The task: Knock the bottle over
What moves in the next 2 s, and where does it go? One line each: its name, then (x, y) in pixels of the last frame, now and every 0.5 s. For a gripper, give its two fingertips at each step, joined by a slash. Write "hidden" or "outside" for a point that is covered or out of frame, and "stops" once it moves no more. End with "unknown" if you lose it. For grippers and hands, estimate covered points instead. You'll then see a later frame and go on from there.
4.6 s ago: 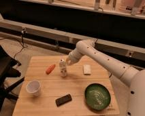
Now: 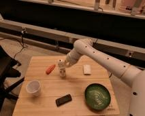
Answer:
white plastic bottle: (62, 69) (62, 68) (59, 68) (53, 74) (46, 80)
orange toy carrot: (51, 69) (51, 69) (51, 69) (49, 67) (47, 65)
robot gripper: (64, 65)/(65, 67) (63, 65)/(65, 66) (59, 63)/(61, 65) (57, 63)/(58, 64) (54, 63)/(56, 64)

